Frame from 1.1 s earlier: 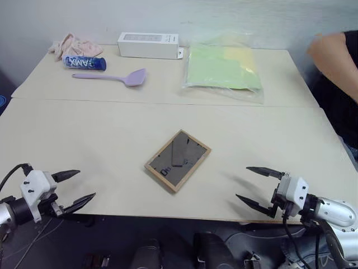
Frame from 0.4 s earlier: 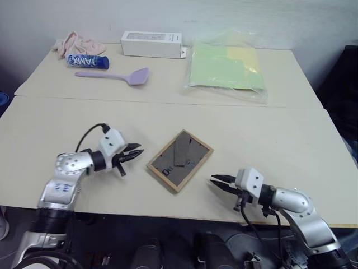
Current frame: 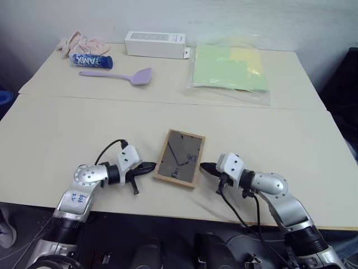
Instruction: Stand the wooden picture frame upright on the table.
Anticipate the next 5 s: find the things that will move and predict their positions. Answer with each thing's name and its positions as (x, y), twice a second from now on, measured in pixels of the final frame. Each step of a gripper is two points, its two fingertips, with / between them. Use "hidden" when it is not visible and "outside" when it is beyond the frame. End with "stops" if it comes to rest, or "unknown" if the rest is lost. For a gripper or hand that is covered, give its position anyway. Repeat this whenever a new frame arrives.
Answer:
wooden picture frame: (180, 159) (179, 159) (180, 158) (181, 156) (180, 149) (183, 144) (180, 146) (174, 151) (176, 152) (176, 145) (182, 147)
left gripper: (157, 164)/(156, 167) (148, 175)/(149, 175) (155, 176)/(157, 174) (172, 170)/(176, 168) (170, 165)/(173, 164) (171, 162)/(175, 162) (167, 164)/(170, 163) (160, 166)/(162, 164) (163, 166)/(166, 164) (164, 163)/(167, 162) (168, 165)/(172, 166)
right gripper: (200, 164)/(200, 166) (204, 166)/(204, 168) (203, 169)/(203, 171) (203, 167)/(202, 171) (215, 156)/(213, 165) (192, 135)/(182, 153) (198, 129)/(188, 153) (218, 128)/(210, 156) (213, 131)/(208, 157) (205, 129)/(199, 153) (188, 135)/(181, 160)

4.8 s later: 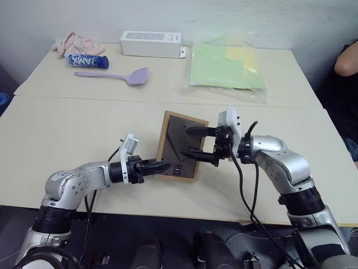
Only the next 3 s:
wooden picture frame: (181, 146) (183, 148) (175, 150) (177, 152) (191, 131) (205, 115) (209, 118)
left gripper: (167, 165)/(171, 165) (169, 166)/(173, 166) (161, 165)/(164, 163) (162, 165)/(165, 163) (134, 153)/(142, 158) (116, 141)/(129, 158) (130, 143)/(141, 165)
right gripper: (185, 131)/(179, 152) (192, 142)/(185, 171) (209, 133)/(205, 161) (197, 135)/(197, 154) (203, 129)/(199, 142) (211, 128)/(204, 135) (213, 130)/(207, 135)

